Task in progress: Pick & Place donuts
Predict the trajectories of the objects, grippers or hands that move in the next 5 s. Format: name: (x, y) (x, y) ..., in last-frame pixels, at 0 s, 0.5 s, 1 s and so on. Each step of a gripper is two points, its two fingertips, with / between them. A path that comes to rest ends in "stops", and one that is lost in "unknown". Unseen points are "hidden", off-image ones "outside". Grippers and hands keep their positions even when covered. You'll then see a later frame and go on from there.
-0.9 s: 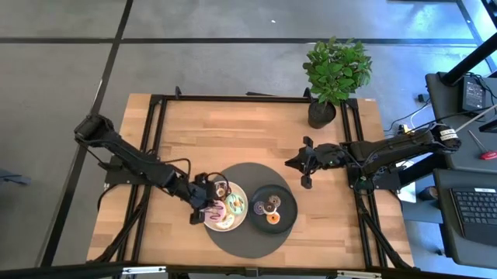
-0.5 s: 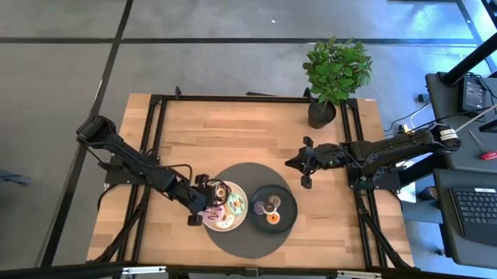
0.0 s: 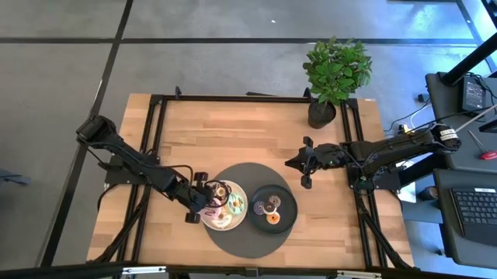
robot's left gripper: (211, 201)/(211, 202) (212, 199)/(211, 204) (207, 184)/(207, 192) (203, 193)/(203, 201) (206, 205)/(205, 212) (209, 204)/(208, 212) (224, 172)/(225, 180) (224, 152)/(223, 159) (204, 137)/(205, 144) (193, 128)/(194, 134) (194, 130)/(195, 136)
robot's right gripper: (285, 165)/(285, 163) (285, 165)/(285, 163) (285, 165)/(285, 163) (285, 165)/(285, 163) (285, 165)/(285, 163) (285, 165)/(285, 163) (285, 166)/(285, 165) (292, 167)/(292, 165) (307, 162)/(306, 161) (314, 160)/(314, 159) (318, 160)/(317, 158)

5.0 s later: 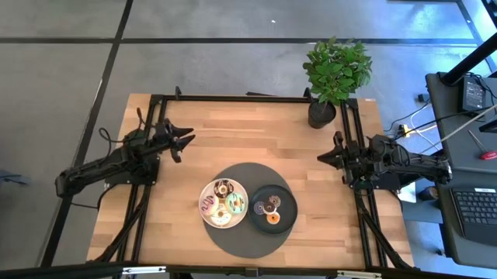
robot's right gripper: (318, 160)/(317, 158) (317, 159)/(317, 157) (312, 154)/(312, 153) stops

